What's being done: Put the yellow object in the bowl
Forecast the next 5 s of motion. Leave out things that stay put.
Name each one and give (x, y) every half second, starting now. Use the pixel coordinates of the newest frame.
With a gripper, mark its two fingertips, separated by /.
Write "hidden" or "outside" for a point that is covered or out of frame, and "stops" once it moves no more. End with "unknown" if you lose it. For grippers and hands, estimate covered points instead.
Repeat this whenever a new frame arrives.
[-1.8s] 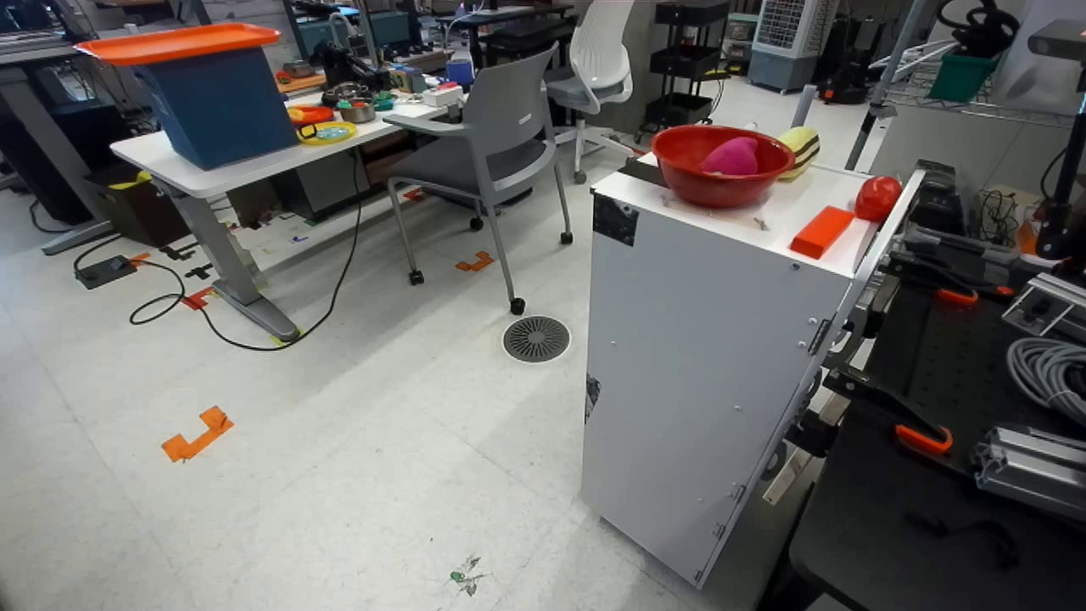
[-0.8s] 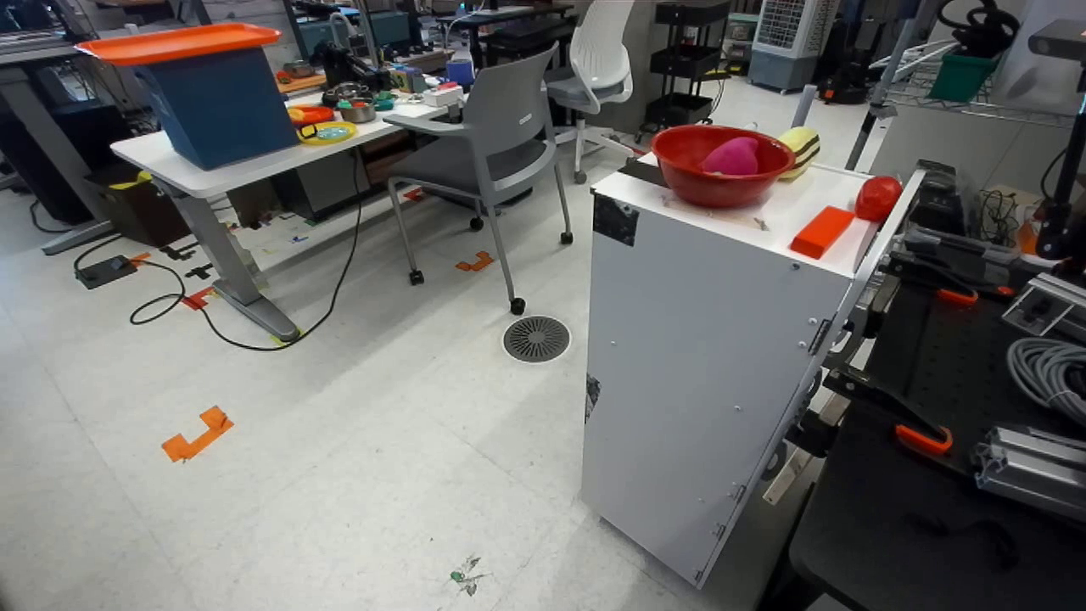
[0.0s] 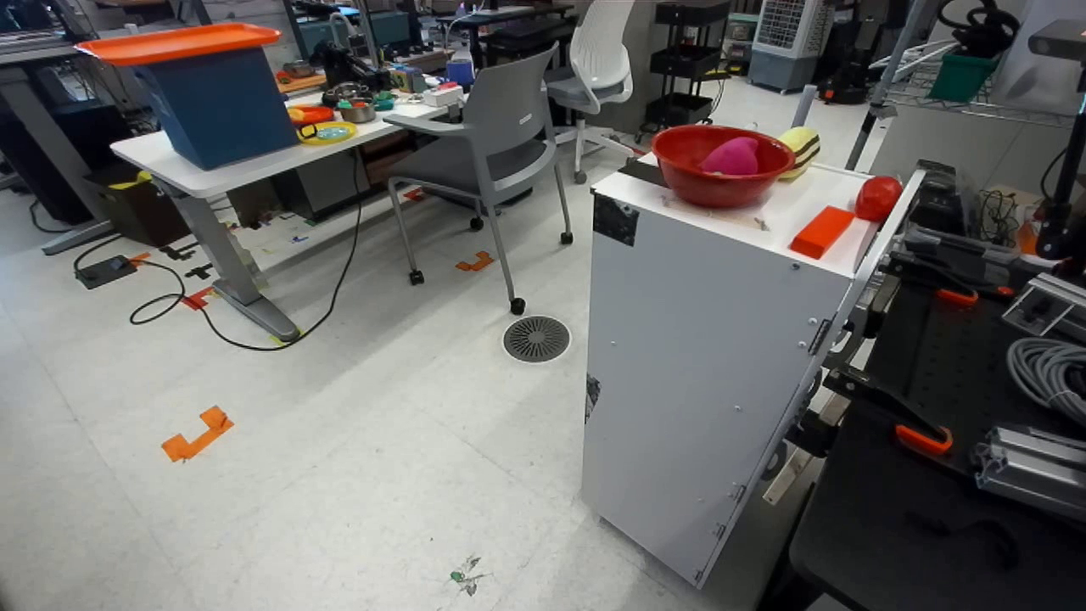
black robot gripper: (869, 24)/(903, 19) (869, 27)/(903, 22) (866, 36)/(900, 28) (863, 45)/(898, 34) (861, 48)/(898, 34) (859, 48)/(898, 34) (848, 51)/(898, 34) (843, 55)/(898, 34) (839, 62)/(891, 41) (831, 74)/(879, 53) (826, 85)/(870, 62)

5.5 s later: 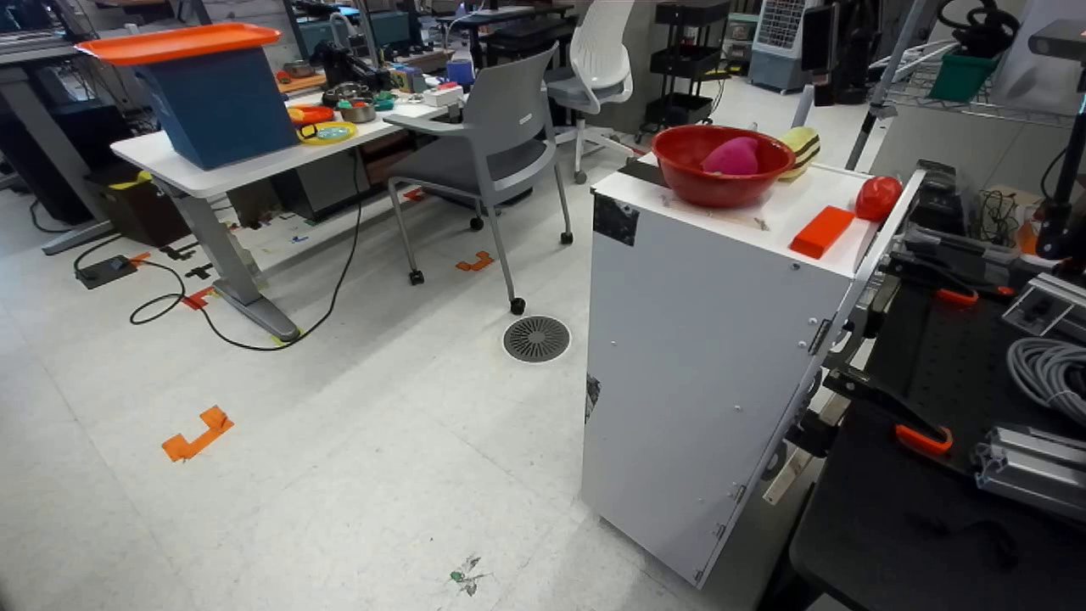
black robot gripper: (821, 97)/(860, 71) (812, 107)/(848, 78) (811, 116)/(841, 83) (809, 119)/(847, 87) (803, 118)/(858, 89) (797, 117)/(870, 91) (795, 117)/(877, 92) (795, 118)/(878, 94) (792, 124)/(871, 99) (782, 130)/(858, 109) (771, 139)/(847, 122)

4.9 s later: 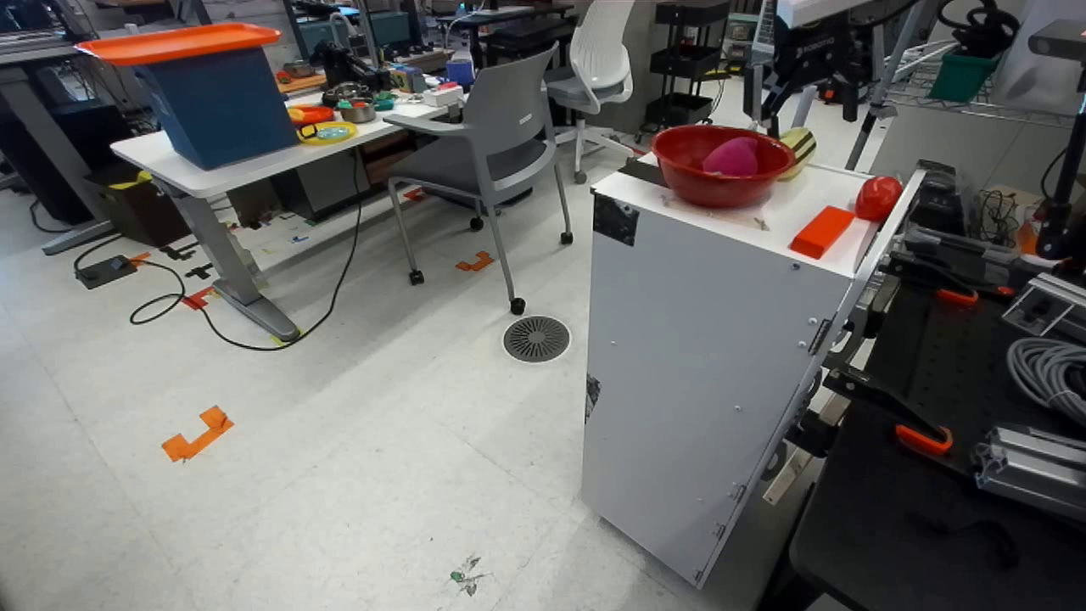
yellow plush cake slice with brown stripes: (792, 153) (792, 153) (803, 155) (810, 154) (816, 145) (820, 116) (799, 96) (781, 89) (766, 78) (749, 109) (731, 139)
black robot gripper: (774, 137)/(850, 120) (767, 141)/(839, 125) (780, 142)/(830, 129) (799, 137)/(816, 129) (804, 125)/(816, 118) (811, 95)/(823, 89) (792, 75)/(804, 69) (773, 65)/(785, 60) (751, 56)/(763, 49) (728, 58)/(759, 42) (711, 58)/(759, 35)

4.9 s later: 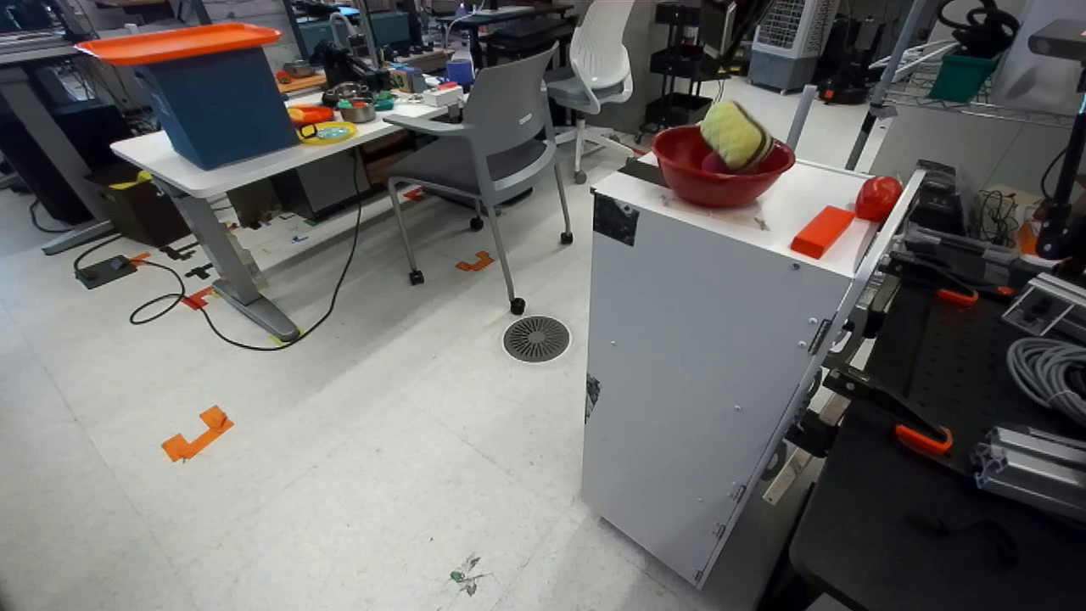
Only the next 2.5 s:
yellow plush cake slice with brown stripes: (736, 136) (715, 150) (703, 158) stops
black robot gripper: (711, 61)/(758, 37) (711, 49)/(760, 29) (709, 38)/(758, 20) (704, 28)/(754, 12) stops

